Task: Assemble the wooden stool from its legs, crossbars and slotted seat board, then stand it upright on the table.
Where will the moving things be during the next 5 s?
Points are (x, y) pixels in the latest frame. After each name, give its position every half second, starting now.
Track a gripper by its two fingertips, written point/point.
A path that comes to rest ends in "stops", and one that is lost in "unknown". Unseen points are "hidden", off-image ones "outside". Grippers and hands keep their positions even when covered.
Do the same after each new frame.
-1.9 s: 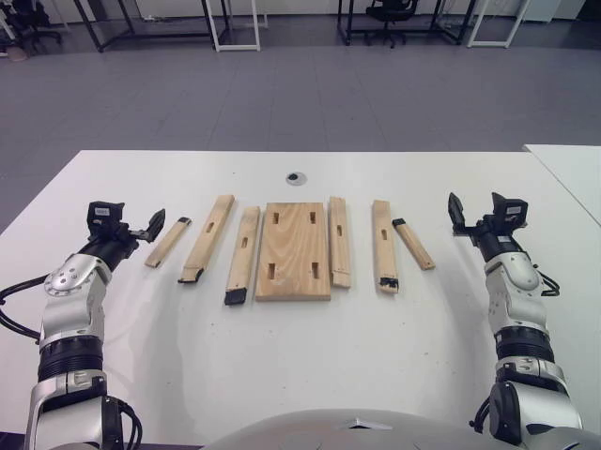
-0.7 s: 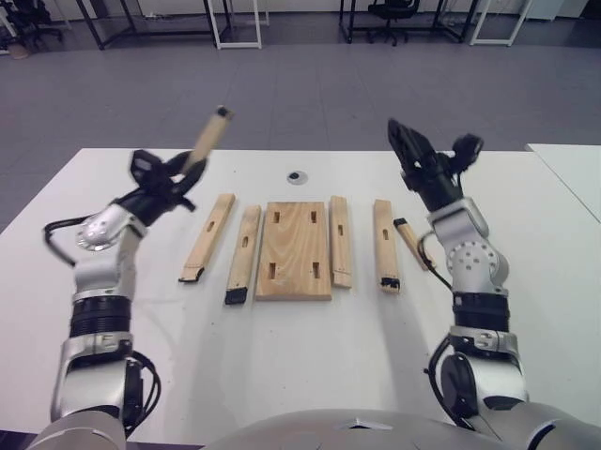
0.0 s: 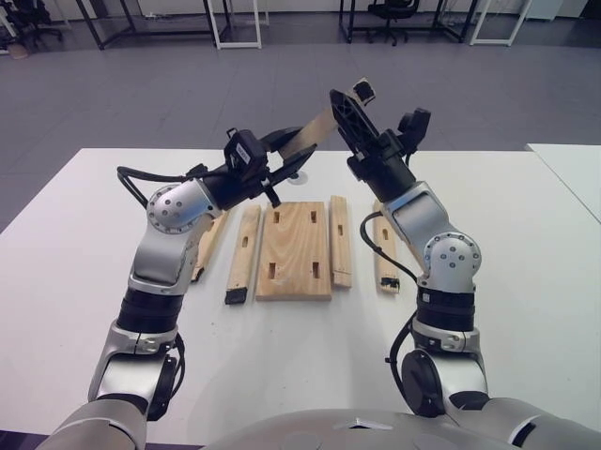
short wooden crossbar: (326, 122) (342, 148) (367, 202) (362, 208) (360, 212) (361, 214) (362, 217) (361, 219) (359, 217) (359, 198) (325, 202)
plain wooden leg: (340, 242) (340, 242) (340, 242) (341, 242) (344, 243) (349, 244) (355, 246) (357, 247) (355, 242) (351, 194) (300, 207)
wooden leg with torn black tape: (385, 247) (385, 247) (385, 247) (385, 247) (387, 247) (392, 247) (396, 247) stops
left gripper: (303, 127)/(317, 144) (300, 146)/(314, 168) (258, 150)/(283, 172) (260, 151)/(285, 173) (263, 154)/(288, 176) (267, 158)/(292, 181) (272, 162)/(295, 186) (277, 166)/(300, 191) (278, 168)/(300, 193) (261, 165)/(286, 183) (262, 194)/(277, 191)
right gripper: (332, 90)/(346, 94) (355, 112)/(370, 116) (377, 177)/(388, 180) (369, 184)/(380, 186) (363, 197)/(377, 196) (359, 214)/(376, 209) (354, 231)/(376, 223) (348, 253)/(373, 241) (353, 255)/(374, 246) (362, 217)/(377, 200) (316, 235)/(333, 214)

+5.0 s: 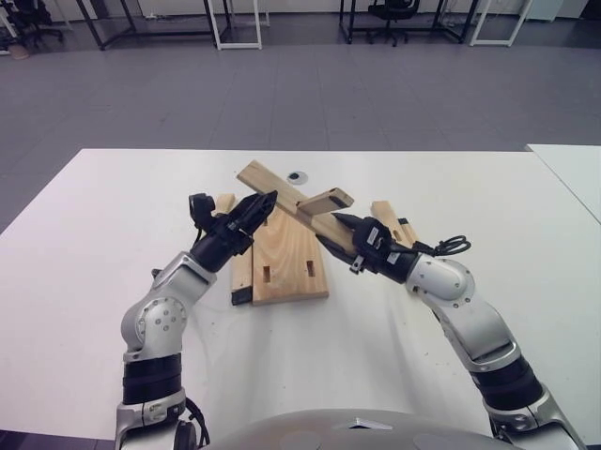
short wooden crossbar: (325, 202) (323, 217) (359, 286) (396, 343) (404, 352) (404, 352) (404, 352) (404, 352) (398, 338) (383, 266) (342, 84)
plain wooden leg: (300, 207) (295, 221) (277, 229) (234, 224) (214, 229) (226, 233) (245, 230) (264, 227) (276, 230) stops
slotted wooden seat board: (286, 252) (286, 252) (286, 252) (286, 252) (286, 252) (292, 251) (302, 250) (312, 248) (318, 249) stops
left gripper: (262, 194)/(277, 191) (273, 197)/(284, 193) (257, 198)/(267, 192) (210, 190)/(221, 182) (190, 194)/(200, 186) (203, 202)/(223, 195) (224, 204)/(259, 200) (245, 206)/(295, 204) (259, 205)/(311, 199) (212, 136)/(252, 138) (285, 63)/(331, 46)
right gripper: (316, 235)/(333, 214) (312, 248)/(330, 227) (305, 262)/(327, 226) (336, 264)/(360, 222) (338, 272)/(359, 231) (342, 298)/(353, 256) (371, 333)/(370, 288) (400, 367)/(387, 320) (400, 348)/(392, 318) (384, 276)/(389, 260) (337, 103)/(355, 82)

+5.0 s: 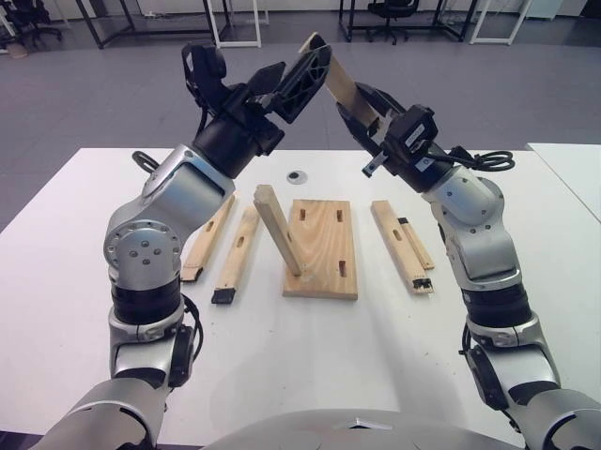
short wooden crossbar: (342, 84) (325, 78) (317, 84) (286, 128) (249, 180) (220, 221) (226, 221) (231, 219) (232, 212) (230, 206) (228, 200)
left gripper: (285, 63)/(331, 46) (303, 56)/(334, 45) (305, 59)/(326, 52) (274, 105)/(290, 99) (236, 161)/(249, 157) (206, 206)/(217, 202) (215, 205)/(226, 202) (223, 202)/(233, 199) (226, 196)/(235, 193) (223, 190)/(233, 187) (220, 184)/(230, 181)
right gripper: (337, 103)/(355, 82) (321, 101)/(340, 79) (314, 109)/(336, 81) (333, 137)/(356, 115) (359, 170)/(380, 156) (379, 198)/(398, 191) (376, 204)/(395, 196) (373, 208)/(392, 201) (371, 209)/(390, 202) (370, 206)/(388, 198) (368, 202)/(387, 194)

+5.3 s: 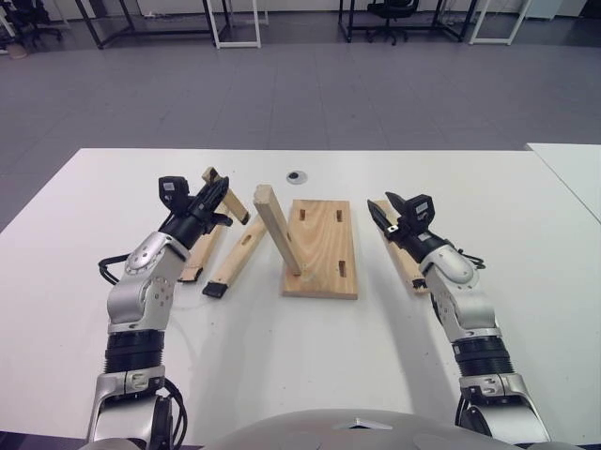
short wooden crossbar: (226, 196) (229, 202) (233, 207) (236, 213) (237, 222) (235, 224) (234, 224) (224, 191) (225, 128) (246, 87) (268, 97)
wooden leg with black taped end: (240, 253) (241, 252) (242, 251) (242, 250) (238, 255) (236, 255) (236, 255) (236, 220) (253, 152) (284, 107) (302, 120)
left gripper: (218, 181)/(228, 177) (222, 186)/(232, 183) (227, 192)/(236, 189) (231, 197)/(240, 195) (234, 208)/(244, 206) (224, 211)/(245, 213) (217, 239)/(247, 247) (217, 228)/(244, 237) (229, 170)/(253, 181) (253, 130)/(276, 148) (260, 136)/(282, 159)
right gripper: (367, 200)/(386, 192) (365, 204)/(383, 197) (362, 209)/(380, 202) (360, 214)/(377, 206) (360, 216)/(377, 208) (357, 217)/(374, 209) (355, 219)/(372, 210) (366, 188)/(382, 183) (356, 112)/(373, 113) (322, 45)/(338, 51) (328, 61)/(344, 66)

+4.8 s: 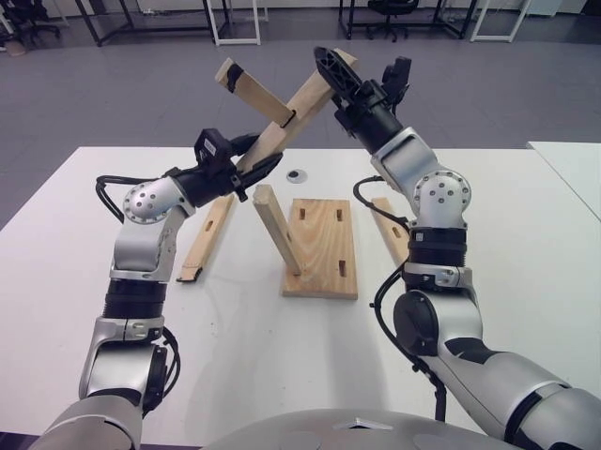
short wooden crossbar: (255, 93) (287, 103) (355, 188) (368, 212) (354, 219) (346, 222) (350, 223) (353, 225) (357, 225) (361, 223) (364, 221)
plain wooden leg: (279, 231) (279, 231) (279, 231) (286, 231) (292, 232) (304, 232) (308, 233) (311, 234) (314, 234) (320, 234) (325, 233)
wooden leg with black taped end: (295, 113) (314, 130) (391, 208) (409, 225) (403, 223) (394, 216) (395, 215) (398, 217) (400, 218) stops
slotted wooden seat board: (320, 248) (320, 248) (320, 248) (325, 248) (328, 248) (331, 246) (332, 246) (333, 247) (334, 246) (336, 244) (338, 242)
left gripper: (260, 135)/(283, 154) (261, 138)/(281, 167) (238, 229)/(275, 244) (244, 252)/(282, 268) (251, 253)/(288, 272) (236, 177)/(283, 194) (267, 117)/(314, 143) (278, 132)/(323, 165) (280, 127)/(326, 160) (289, 125)/(335, 160) (296, 124)/(342, 160)
right gripper: (316, 48)/(332, 53) (347, 81)/(362, 84) (419, 166)/(432, 170) (431, 183)/(444, 187) (415, 176)/(429, 182) (396, 174)/(413, 179) (396, 174)/(414, 180) (398, 179)/(415, 184) (393, 182)/(409, 177) (372, 184)/(388, 156) (356, 199)/(367, 163)

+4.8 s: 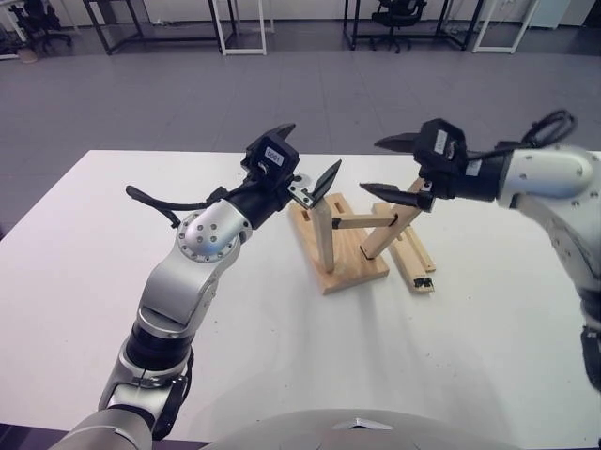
short wooden crossbar: (363, 221) (366, 221) (372, 222) (375, 220) (356, 206) (350, 203) (336, 221) (321, 238) (319, 238) (320, 233) (271, 254)
plain wooden leg: (323, 233) (327, 233) (335, 234) (340, 233) (321, 212) (310, 207) (293, 222) (275, 237) (273, 236) (274, 231) (253, 222)
wooden leg with black taped end: (402, 215) (406, 215) (412, 215) (413, 211) (397, 194) (389, 188) (379, 206) (370, 224) (369, 226) (369, 224) (281, 281)
slotted wooden seat board: (337, 243) (340, 241) (344, 240) (345, 238) (333, 223) (328, 220) (320, 233) (312, 247) (312, 247) (315, 244) (312, 278)
left gripper: (295, 124)/(341, 160) (297, 124)/(344, 158) (307, 126)/(353, 161) (313, 127)/(359, 161) (275, 125)/(324, 152) (225, 165)/(279, 176) (192, 124)/(249, 144) (160, 83)/(219, 112) (143, 55)/(203, 76) (131, 31)/(191, 39) (215, 268)/(231, 306)
right gripper: (360, 185)/(375, 143) (349, 220)/(356, 192) (350, 240)/(351, 219) (353, 240)/(352, 217) (354, 192)/(359, 166) (436, 103)/(459, 89) (430, 98)/(455, 83) (423, 92)/(452, 78) (399, 131)/(421, 117) (371, 181)/(384, 167) (333, 255)/(338, 233)

